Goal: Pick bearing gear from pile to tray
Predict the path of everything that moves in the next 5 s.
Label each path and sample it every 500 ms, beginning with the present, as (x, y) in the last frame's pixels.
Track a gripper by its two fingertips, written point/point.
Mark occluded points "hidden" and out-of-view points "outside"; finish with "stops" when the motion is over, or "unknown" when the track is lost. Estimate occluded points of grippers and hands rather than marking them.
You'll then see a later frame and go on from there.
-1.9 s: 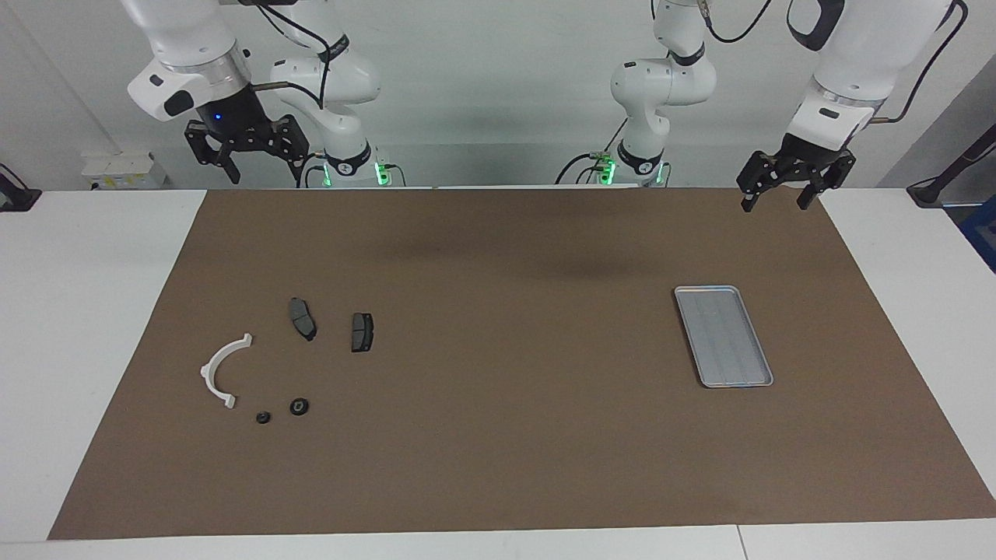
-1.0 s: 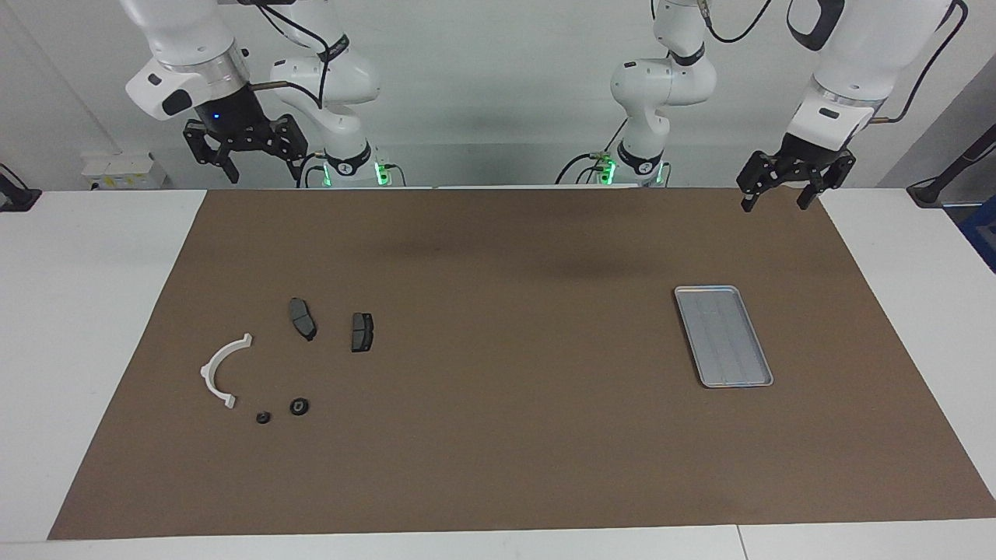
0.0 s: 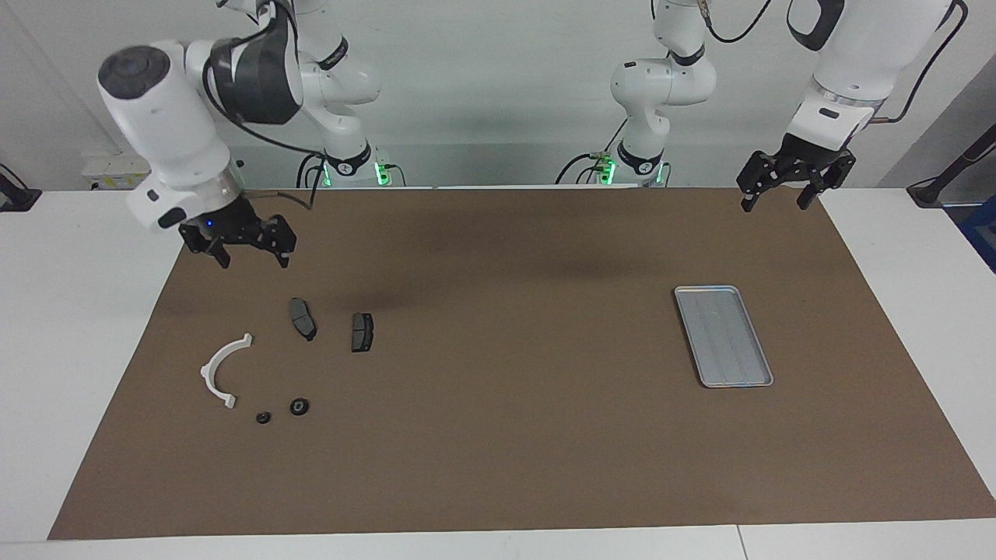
larger black bearing gear: (299, 406) (299, 406) (299, 406) (299, 406) (299, 406) (299, 406) (299, 406) (302, 399) (339, 323) (425, 273) (505, 281)
robot's right gripper: (229, 265)/(283, 265) (248, 355)/(295, 358) (268, 376)/(312, 384) (277, 394)/(320, 404) (279, 396)/(316, 410) (285, 399)/(315, 411) (292, 405)/(306, 411) (295, 396)/(310, 402) (313, 311)/(331, 316) (446, 259)/(462, 267) (513, 280)/(527, 287)

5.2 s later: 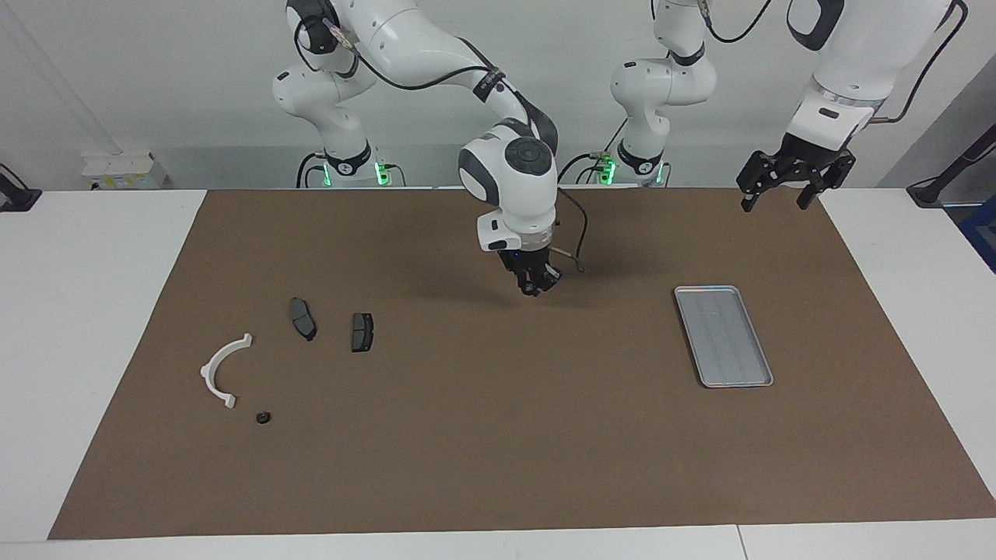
larger black bearing gear: (531, 289) (535, 308) (535, 315) (535, 316) (535, 316) (535, 316) (535, 316) (535, 316) (535, 316) (535, 316) (614, 310)
robot's left gripper: (750, 207)/(801, 204) (750, 206)/(801, 203) (751, 204)/(802, 201) (744, 209)/(793, 205) (683, 218)/(731, 212) (547, 273)/(592, 267) (507, 322)/(548, 314) (517, 321)/(556, 313) (517, 320)/(556, 313) (518, 321)/(550, 317) (535, 329)/(549, 326)
robot's right gripper: (523, 286)/(535, 294) (530, 308)/(542, 315) (532, 314)/(545, 321) (524, 310)/(542, 322) (425, 327)/(463, 347) (268, 352)/(319, 358) (212, 377)/(264, 378) (237, 398)/(283, 403) (235, 409)/(281, 415) (245, 409)/(288, 421) (249, 414)/(281, 422)

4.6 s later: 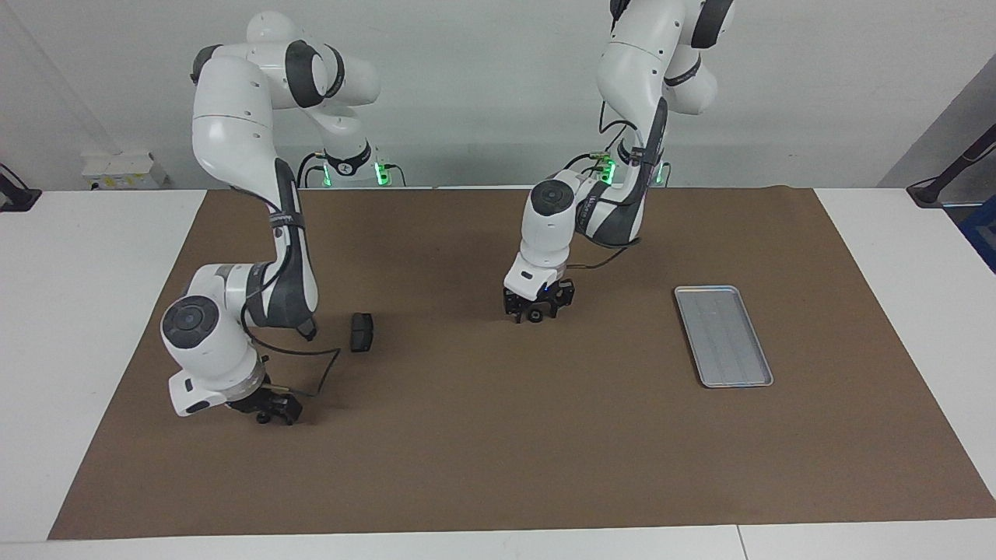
larger black bearing gear: (535, 316) (627, 309) (720, 302) (753, 303) (722, 309) (712, 311) stops
smaller black bearing gear: (263, 417) (263, 417) (263, 417) (265, 411) (287, 361) (336, 305) (417, 287) (506, 288) (523, 311) stops
robot's left gripper: (521, 322)/(547, 318) (546, 331)/(561, 328) (732, 300)/(749, 300) (746, 307)/(762, 307) (719, 314)/(734, 314) (711, 314)/(726, 314) (708, 314)/(723, 314) (702, 315)/(724, 315) (719, 307)/(762, 307) stops
robot's right gripper: (246, 410)/(287, 421) (249, 414)/(280, 422) (257, 418)/(270, 422) (256, 418)/(266, 421) (266, 364)/(278, 367) (338, 293)/(351, 296) (448, 263)/(459, 268) (496, 287)/(506, 292) (517, 310)/(526, 315) (519, 318)/(528, 323) (499, 321)/(525, 335)

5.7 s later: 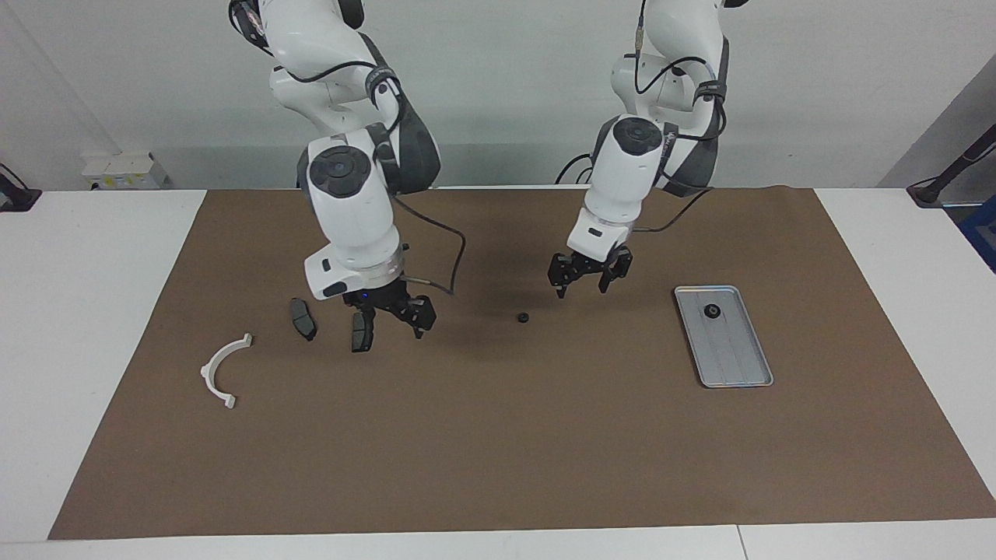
smaller black bearing gear: (523, 317) (523, 317) (523, 317) (523, 317) (523, 317) (523, 317) (523, 317) (523, 317) (523, 317) (537, 322) (619, 326)
robot's left gripper: (567, 297)/(605, 292) (514, 297)/(551, 291) (508, 305)/(544, 297) (508, 310)/(543, 303) (508, 311)/(544, 304) (509, 313)/(545, 308) (509, 318)/(545, 312) (502, 326)/(538, 320) (502, 326)/(536, 320) (516, 326)/(528, 324) (602, 335)/(613, 333)
robot's right gripper: (374, 320)/(419, 334) (308, 328)/(358, 336) (292, 322)/(345, 320) (249, 264)/(306, 256) (240, 207)/(298, 200) (243, 193)/(301, 186) stops

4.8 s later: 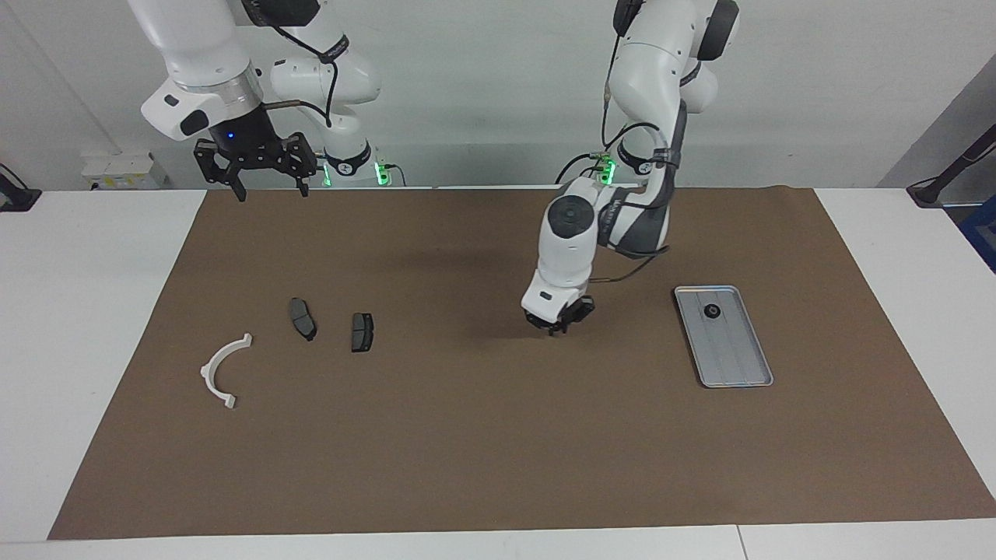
smaller black bearing gear: (556, 328) (704, 324) (745, 332) (729, 344) stops
robot's left gripper: (545, 332)/(555, 330) (701, 327)/(713, 326) (742, 337)/(754, 338) (727, 350)/(738, 351) (722, 351)/(733, 352) (713, 349)/(741, 350) (753, 331)/(799, 328) (812, 220)/(860, 212) (773, 167)/(822, 161) (748, 183)/(798, 178) (747, 181)/(797, 176)

